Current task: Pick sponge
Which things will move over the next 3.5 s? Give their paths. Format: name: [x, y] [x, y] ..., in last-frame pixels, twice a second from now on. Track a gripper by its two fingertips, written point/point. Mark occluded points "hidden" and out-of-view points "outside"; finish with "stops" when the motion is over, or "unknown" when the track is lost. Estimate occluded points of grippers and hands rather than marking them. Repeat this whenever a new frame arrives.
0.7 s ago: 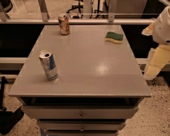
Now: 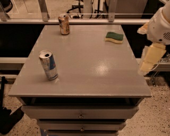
robot gripper: [142, 74]/[138, 32] [126, 62]/[127, 28] [117, 53]/[121, 27] [111, 47]/[117, 28] [105, 41]/[113, 29] [105, 43]/[112, 32] [106, 43]/[111, 35] [107, 43]/[111, 36]

